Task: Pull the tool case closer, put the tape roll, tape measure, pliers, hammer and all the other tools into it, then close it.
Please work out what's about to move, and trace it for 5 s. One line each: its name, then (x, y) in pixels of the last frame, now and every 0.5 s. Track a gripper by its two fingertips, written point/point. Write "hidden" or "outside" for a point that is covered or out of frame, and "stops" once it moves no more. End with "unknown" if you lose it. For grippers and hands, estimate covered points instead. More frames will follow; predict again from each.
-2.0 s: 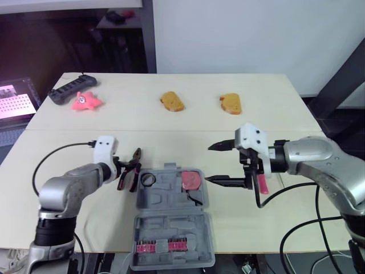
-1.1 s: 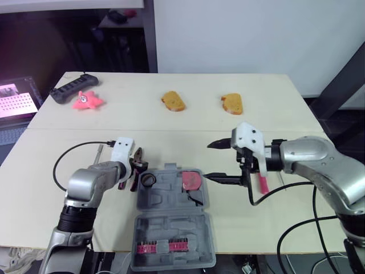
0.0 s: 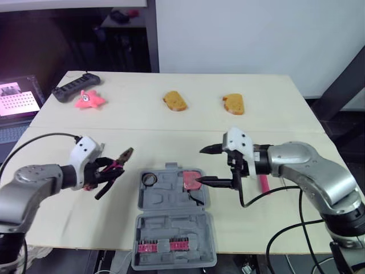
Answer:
pink and black pliers: (109, 173) (136, 183) (147, 181) (151, 184) (156, 188) (160, 193) (161, 196) (161, 197) stops
left gripper: (116, 162)/(124, 171) (146, 172)/(146, 191) (157, 169)/(155, 190) (149, 174)/(148, 196) (124, 182)/(126, 209) (99, 191)/(104, 222) (88, 193)/(94, 225) (90, 188)/(98, 220) (96, 190)/(104, 221) (101, 195)/(108, 226) (103, 192)/(109, 221)
right gripper: (199, 152)/(195, 180) (179, 159)/(181, 190) (167, 166)/(168, 191) (165, 174)/(165, 186) (169, 179)/(168, 190) (172, 184)/(172, 194) (172, 187)/(172, 197) (173, 178)/(175, 199) (167, 181)/(169, 194) (162, 188)/(163, 191) (166, 178)/(167, 181)

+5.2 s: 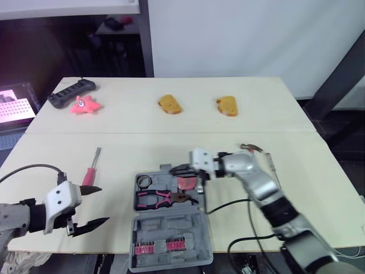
grey tool case: (172, 218) (172, 218) (172, 218) (172, 214) (172, 198) (174, 193) (175, 190) (176, 193) (174, 196) stops
pink and black pliers: (163, 198) (163, 198) (163, 198) (165, 194) (167, 181) (168, 177) (168, 175) (168, 176) (167, 179) stops
black tape roll: (145, 180) (145, 180) (146, 180) (148, 176) (152, 163) (152, 160) (152, 159) (152, 161) (150, 163) (151, 165) (153, 164)
pink tape measure: (189, 180) (189, 180) (189, 180) (190, 177) (192, 167) (192, 162) (192, 160) (191, 161) (190, 164) (191, 166) (193, 166)
left gripper: (103, 189)/(109, 217) (116, 208)/(119, 220) (132, 215)/(133, 217) (140, 206)/(141, 208) (142, 190)/(144, 192) (145, 186)/(145, 188) (146, 185)/(146, 187) (145, 187)/(145, 188) (145, 190)/(145, 192) stops
right gripper: (169, 171)/(171, 174) (192, 193)/(193, 196) (202, 208)/(202, 210) (199, 204)/(200, 206) (199, 193)/(199, 195) (199, 187)/(200, 188) (200, 183)/(200, 185) (201, 184)/(201, 186) (200, 187)/(201, 189) (199, 190)/(200, 192) (200, 191)/(201, 192)

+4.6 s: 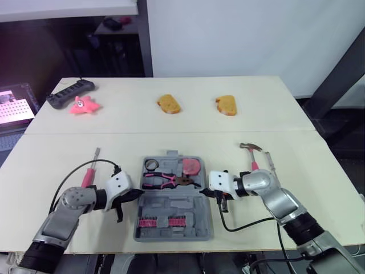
left gripper: (144, 191)/(144, 193) (146, 190)/(147, 191) (148, 188)/(148, 190) (143, 185)/(144, 188) (114, 175)/(121, 183) (72, 177)/(85, 190) (31, 179)/(49, 196) (83, 161)/(94, 184) (159, 138)/(159, 168) (158, 148)/(159, 176) (150, 154)/(155, 184)
right gripper: (199, 191)/(200, 192) (201, 191)/(201, 192) (202, 188)/(202, 190) (207, 186)/(207, 189) (230, 177)/(229, 184) (251, 166)/(247, 178) (272, 156)/(264, 172) (282, 163)/(269, 179) (289, 175)/(270, 190) (285, 175)/(277, 173) (278, 169)/(269, 167)

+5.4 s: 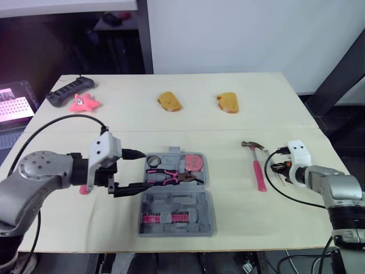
clear tester screwdriver: (274, 167) (273, 148) (243, 148) (209, 165) (184, 182) (163, 194) stops
left gripper: (147, 156)/(153, 184) (142, 160)/(149, 188) (122, 168)/(132, 195) (105, 183)/(117, 209) (95, 195)/(110, 221) (87, 207)/(104, 232) (87, 206)/(104, 231) (80, 204)/(98, 229) (83, 199)/(100, 224) (87, 193)/(102, 218) (89, 190)/(103, 215)
right gripper: (274, 167)/(271, 167) (273, 149)/(270, 150) (245, 148)/(243, 152) (210, 163)/(209, 168) (184, 179)/(183, 184) (163, 191)/(163, 195) (164, 194)/(164, 198) (161, 194)/(161, 199) (160, 184)/(159, 197) (157, 187)/(157, 195) (157, 192)/(157, 195)

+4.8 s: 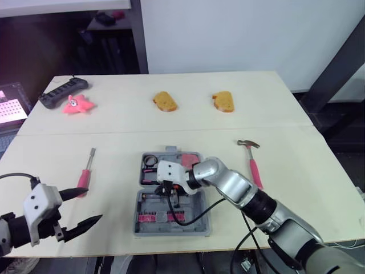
left gripper: (89, 190)/(103, 215) (88, 191)/(103, 216) (64, 193)/(81, 214) (39, 196)/(60, 212) (14, 198)/(38, 210) (35, 196)/(63, 205) (74, 175)/(94, 193) (117, 150)/(124, 180) (121, 153)/(129, 183) (126, 156)/(133, 187) (131, 159)/(139, 190)
right gripper: (155, 191)/(155, 194) (160, 192)/(161, 195) (201, 180)/(196, 186) (241, 167)/(231, 177) (281, 155)/(266, 167) (232, 151)/(233, 173) (223, 156)/(225, 182) (238, 164)/(234, 189) (244, 161)/(240, 178) (250, 159)/(245, 167) (253, 160)/(248, 162)

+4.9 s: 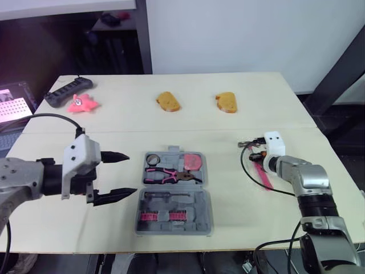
pink-handled hammer: (258, 165) (254, 186) (246, 198) (246, 200) (246, 200) (246, 199) (242, 198) (248, 170) (247, 168) (244, 171) (242, 173)
left gripper: (130, 158)/(137, 189) (136, 162)/(143, 192) (137, 163)/(143, 193) (131, 165)/(139, 196) (128, 166)/(137, 198) (127, 167)/(137, 198) (129, 167)/(139, 199) (128, 166)/(138, 197) (127, 163)/(134, 194) (124, 159)/(130, 191) (123, 158)/(127, 189)
right gripper: (254, 156)/(249, 158) (250, 174)/(245, 175) (245, 176)/(233, 177) (236, 163)/(239, 176) (231, 164)/(243, 179) (233, 176)/(241, 180) (241, 181)/(246, 183) (254, 172)/(252, 176) (257, 171)/(251, 173) (258, 171)/(247, 172) (256, 171)/(242, 173)

